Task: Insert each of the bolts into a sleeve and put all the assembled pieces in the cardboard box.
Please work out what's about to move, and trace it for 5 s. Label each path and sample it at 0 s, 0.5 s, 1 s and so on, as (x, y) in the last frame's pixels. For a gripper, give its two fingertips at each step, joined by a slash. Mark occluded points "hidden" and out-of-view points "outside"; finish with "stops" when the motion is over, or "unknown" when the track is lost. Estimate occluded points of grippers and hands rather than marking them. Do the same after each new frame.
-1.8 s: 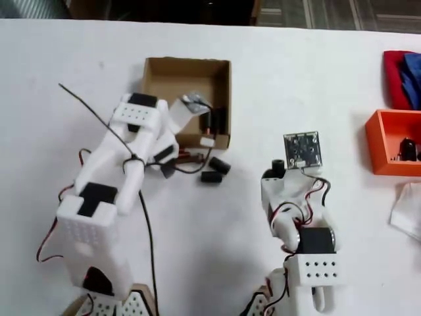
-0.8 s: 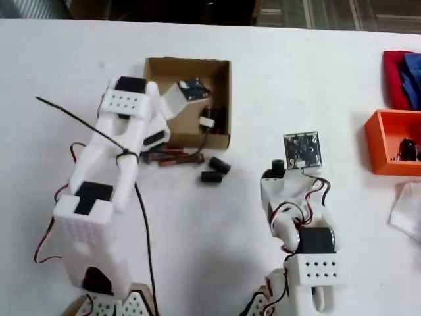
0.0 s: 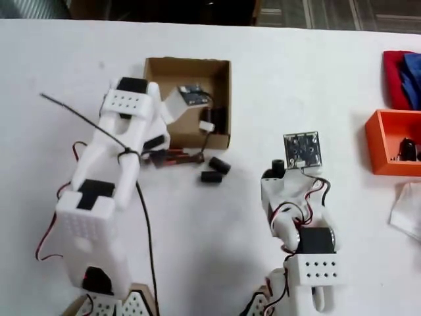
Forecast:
copper-coloured bolt: (166, 157) (166, 157) (166, 157) (166, 157) (166, 157) (165, 157) (164, 163) (160, 182) (159, 187) stops
copper-coloured bolt: (182, 160) (182, 160) (182, 160) (182, 160) (182, 160) (182, 160) (183, 163) (186, 168) stops
left gripper: (158, 167)/(148, 150) (157, 167)/(148, 150) (157, 168)/(149, 149) (157, 169)/(149, 149) (151, 165)/(144, 149) (147, 163)/(142, 148) (150, 178)/(143, 161) (151, 191)/(144, 175) (147, 194)/(139, 177) (143, 181)/(135, 166) (140, 165)/(131, 151)

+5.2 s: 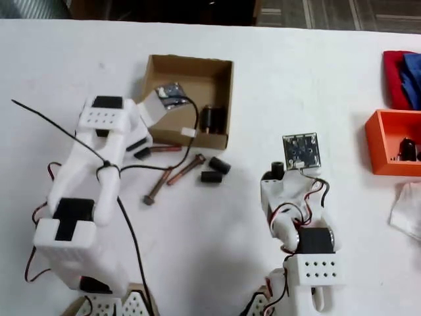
copper-coloured bolt: (159, 149) (159, 149) (159, 149) (159, 155) (144, 172) (141, 185) (141, 187) (141, 187) (141, 187) (141, 186) (139, 184)
left gripper: (139, 159)/(130, 145) (141, 161)/(134, 145) (141, 161)/(134, 144) (136, 167)/(132, 153) (124, 179)/(120, 168) (109, 195)/(102, 183) (119, 182)/(109, 172) (150, 185)/(134, 178) (155, 184)/(136, 183) (153, 181)/(134, 185) (149, 175)/(131, 182)

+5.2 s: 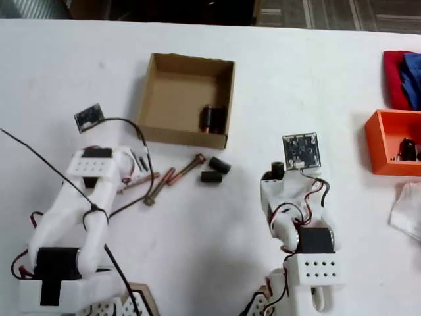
copper-coloured bolt: (138, 183) (136, 182) (137, 178) (137, 172) (135, 180) (118, 173) (104, 166) (110, 167) (107, 162) (93, 158) (98, 172)
black sleeve: (278, 171) (278, 171) (278, 171) (278, 171) (278, 171) (278, 171) (278, 171) (278, 171) (278, 170) (272, 166) (231, 162)
left gripper: (147, 172)/(130, 180) (143, 180)/(126, 186) (145, 183)/(128, 188) (146, 170)/(129, 177) (139, 170)/(126, 176) (122, 166)/(112, 168) (111, 161)/(101, 159) (118, 159)/(107, 156) (114, 150)/(105, 148) (101, 141)/(90, 139) (103, 154)/(91, 154)
right gripper: (270, 172)/(284, 172) (270, 172)/(284, 172) (270, 172)/(284, 172) (270, 172)/(284, 172) (270, 172)/(284, 172) (270, 172)/(284, 172) (270, 172)/(284, 172) (270, 172)/(284, 172) (270, 172)/(285, 172) (263, 167)/(279, 166) (221, 165)/(236, 159)

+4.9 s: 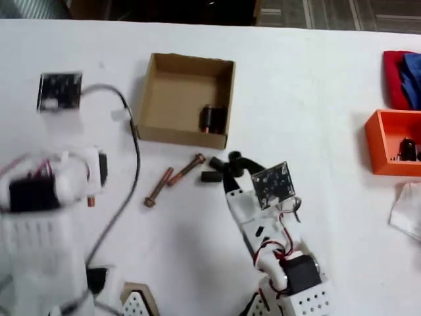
copper-coloured bolt: (91, 178) (127, 147) (166, 130) (190, 127) (194, 127) (202, 137) (207, 152) (212, 163) (214, 147) (210, 103) (204, 98)
black sleeve: (236, 163) (210, 159) (208, 157) (208, 157) (208, 157) (209, 157) (209, 158) (211, 161) (214, 144) (212, 94) hidden
left gripper: (97, 158)/(86, 158) (124, 136)/(111, 136) (164, 116)/(151, 117) (189, 112)/(175, 112) (194, 112)/(179, 112) (205, 125)/(190, 122) (211, 144)/(195, 136) (186, 145)/(168, 134) (132, 143)/(115, 139) (84, 194)/(66, 194) (92, 209)/(75, 207)
right gripper: (226, 166)/(241, 160) (201, 161)/(216, 153) (199, 158)/(214, 152) (199, 157)/(214, 151) (199, 157)/(214, 151) (199, 158)/(215, 151) (200, 159)/(215, 152) (203, 160)/(218, 153) (207, 142)/(222, 138) (205, 93)/(220, 93) (198, 93)/(212, 94)

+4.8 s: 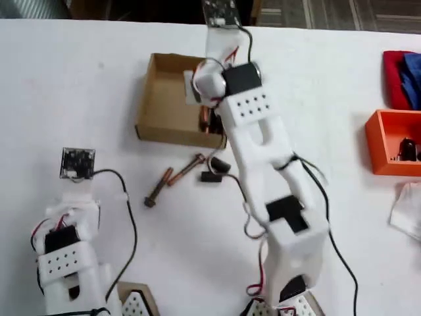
copper-coloured bolt: (206, 97) (201, 100) (197, 115) hidden hidden hidden (196, 118) stops
right gripper: (200, 90)/(214, 92) (195, 96)/(209, 97) (191, 113)/(204, 114) (190, 118)/(203, 119) (189, 121)/(203, 122) (187, 122)/(205, 123) (190, 110)/(210, 110) (215, 100)/(234, 99) (222, 108)/(239, 106) (226, 106)/(241, 105) (226, 106)/(241, 105)

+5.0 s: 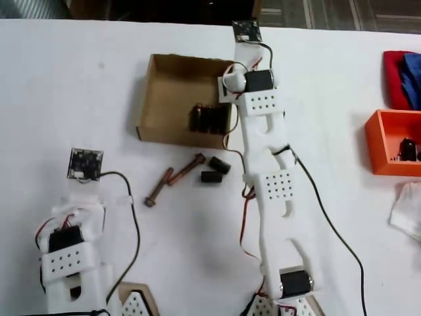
right gripper: (226, 106)/(241, 105) (223, 117)/(238, 115) (224, 117)/(238, 114) (224, 116)/(238, 114) (216, 110)/(231, 110) (216, 120)/(231, 119) (217, 124)/(231, 122) (218, 124)/(232, 122) (219, 125)/(232, 122) (217, 127)/(230, 125) (216, 128)/(230, 125)

